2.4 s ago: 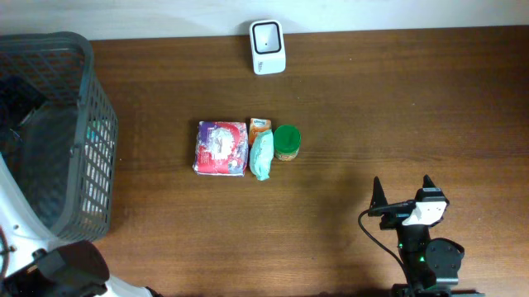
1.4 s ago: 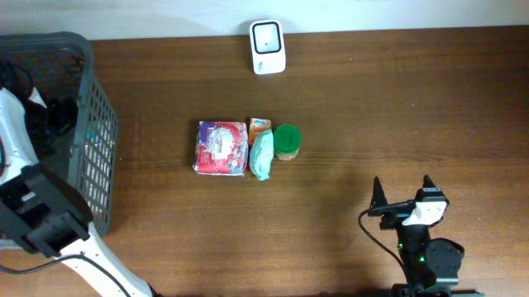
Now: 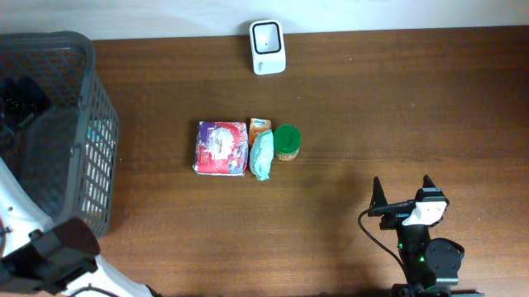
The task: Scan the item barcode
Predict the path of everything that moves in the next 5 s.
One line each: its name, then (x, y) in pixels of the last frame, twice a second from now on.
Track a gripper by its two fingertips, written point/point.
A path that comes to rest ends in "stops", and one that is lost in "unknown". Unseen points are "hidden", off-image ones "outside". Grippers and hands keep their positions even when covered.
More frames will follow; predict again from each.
white tube with gold cap: hidden hidden hidden hidden hidden (83, 54) (277, 74) (328, 127) (324, 138) stops
robot's left gripper: (17, 139)/(53, 106) (67, 187)/(93, 161) (86, 210)/(108, 190) (92, 204)/(98, 199) (24, 126)/(29, 122) (93, 54)/(98, 52) (293, 87)/(298, 87) (325, 132)/(332, 133) (313, 112)/(335, 111) (196, 46)/(250, 33) (0, 65)/(52, 27)

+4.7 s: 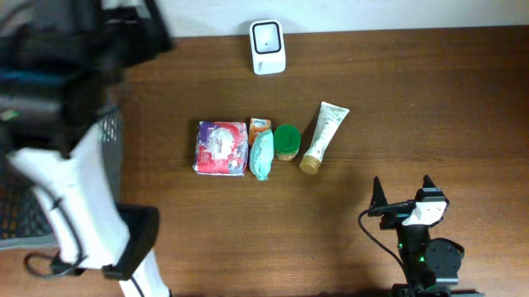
small teal tissue pack: hidden hidden hidden hidden hidden hidden hidden hidden (21, 84) (199, 81) (330, 132)
robot's left gripper: (99, 36)/(156, 13) outside/(42, 62) outside/(0, 91) outside/(16, 101) (17, 136)/(47, 98) (16, 135)/(47, 98) (43, 143)/(66, 109) (87, 146)/(103, 114) (64, 106)/(64, 104) (174, 62)/(175, 62) (329, 120)/(330, 121)

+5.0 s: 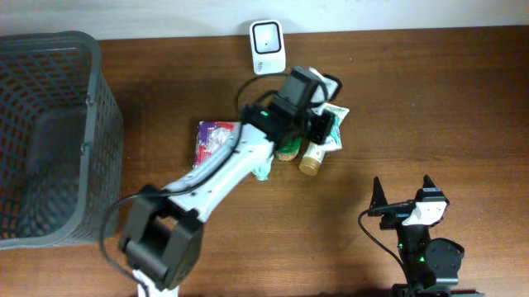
small teal tissue pack: (330, 132) (332, 148) (335, 164) (335, 164) (335, 164) (335, 164) (335, 164) (335, 164) (336, 159) (340, 158) (350, 170)
robot's left gripper: (329, 120)/(330, 121) (329, 136)/(353, 152) (147, 84)/(195, 82) (136, 87)/(184, 83) stops
robot's right gripper: (378, 179)/(421, 177) (378, 179)/(421, 177) (375, 178)/(418, 175) (395, 181)/(450, 153) (334, 111)/(356, 114) (341, 158)/(367, 171) (327, 161)/(343, 164) (322, 165)/(336, 165) (335, 172)/(335, 172) (346, 159)/(346, 159) (357, 175)/(361, 178)

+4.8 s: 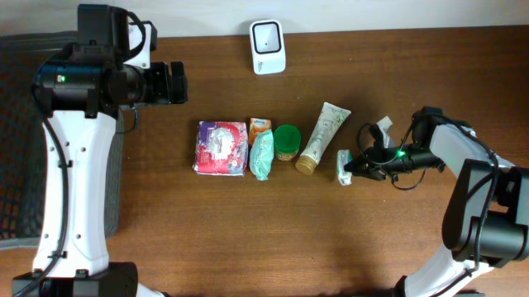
small teal tissue pack: (345, 167) (357, 173) (360, 174) (361, 174) (350, 167) (350, 167) (344, 167) (332, 129) (305, 77) (295, 83) (286, 88)
robot's right gripper: (347, 169)/(347, 169) (376, 160)/(391, 167) (350, 171)/(376, 173) (355, 165)/(355, 165) (348, 164)/(365, 172) (354, 165)/(364, 169) (348, 169)/(351, 170) (331, 139)/(331, 139) (308, 78)/(308, 78) (295, 87)/(295, 87) (288, 90)/(288, 90)

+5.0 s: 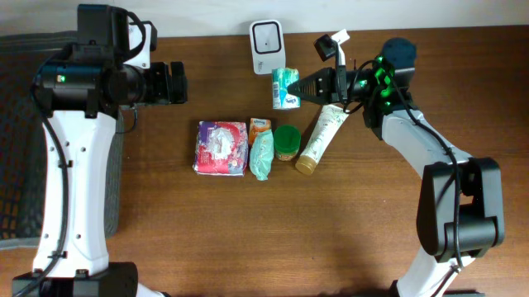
small teal tissue pack: (286, 88) (294, 73) (308, 59) hidden hidden hidden (394, 12) (498, 98) (527, 139) stops
robot's right gripper: (288, 90)/(288, 90) (289, 63)/(289, 63) (324, 49)/(324, 48) (284, 15)/(284, 14) (269, 37)/(269, 36) (279, 40)/(280, 40) (379, 14)/(380, 14) outside (508, 98)/outside (374, 73)/(393, 90) (315, 127)/(340, 139)

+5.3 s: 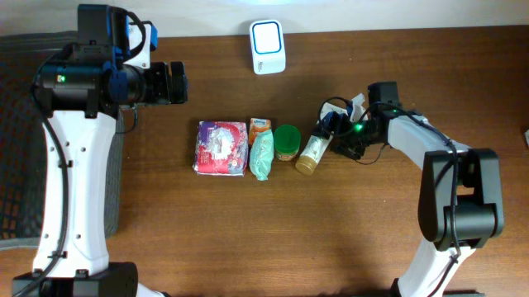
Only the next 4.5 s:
white tube with gold cap: (323, 138) (324, 138) (375, 150) (391, 159) stops
jar with green lid: (287, 142) (287, 142) (287, 142) (287, 142) (287, 142) (287, 142) (287, 142) (293, 143) (304, 141) (315, 137)
mint green wipes packet: (261, 154) (261, 154) (261, 154) (261, 154) (261, 154) (261, 154) (261, 154) (264, 159) (269, 163) (273, 163)
robot's right gripper: (311, 132)/(330, 147) (317, 139)/(317, 139) (382, 149)/(382, 149) (366, 147)/(400, 151) (378, 109)/(420, 122) (325, 96)/(358, 109) (271, 118)/(299, 137) (270, 136)/(294, 151) (304, 129)/(329, 129) (303, 125)/(334, 139)

